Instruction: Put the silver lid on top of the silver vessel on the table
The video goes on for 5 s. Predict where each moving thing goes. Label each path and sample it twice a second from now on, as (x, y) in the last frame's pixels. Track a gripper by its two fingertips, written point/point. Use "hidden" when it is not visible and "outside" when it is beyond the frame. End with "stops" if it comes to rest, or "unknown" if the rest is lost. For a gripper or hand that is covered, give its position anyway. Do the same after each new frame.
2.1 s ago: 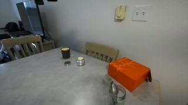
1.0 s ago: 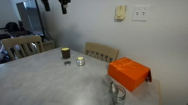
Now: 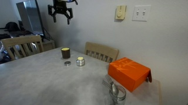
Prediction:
gripper: (69, 24)/(57, 22) (66, 26)/(54, 24) (56, 36)/(46, 34) (57, 50)/(48, 47) (57, 52)/(49, 49) (59, 61)/(53, 58) (65, 65)/(60, 62) (68, 62)/(63, 59) (68, 63)/(64, 60) (69, 64)/(65, 62) (69, 65)/(66, 62)

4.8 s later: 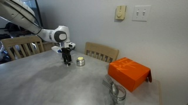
silver lid: (68, 63) (68, 63) (68, 64) (72, 60) (75, 55) (78, 52) (77, 53) (75, 55) (77, 57) (79, 58) (79, 57)
gripper: (69, 65)/(65, 62) (69, 65)/(67, 61) (70, 65)/(68, 62) (73, 59)/(71, 56) (77, 52)/(74, 50) (80, 53)/(76, 51) (80, 51)/(75, 50) (78, 56)/(73, 54) (80, 59)/(75, 58) (81, 59)/(76, 57) (83, 57)/(78, 56)

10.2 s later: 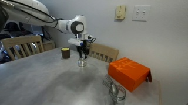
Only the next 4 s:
silver lid: (83, 57) (82, 58) (82, 59) (83, 59) (83, 59) (81, 59) (80, 59) (79, 58) (78, 58)
silver candle jar: (82, 62) (82, 62) (82, 62) (82, 62) (82, 62) (81, 62) (80, 62) stops
gripper: (86, 58)/(81, 56) (84, 59)/(80, 57) (84, 59)/(80, 57) (85, 59)/(80, 57) (85, 60)/(80, 57) (83, 60)/(79, 58) (82, 60)/(78, 58) (81, 56)/(75, 53) (79, 46)/(73, 44)

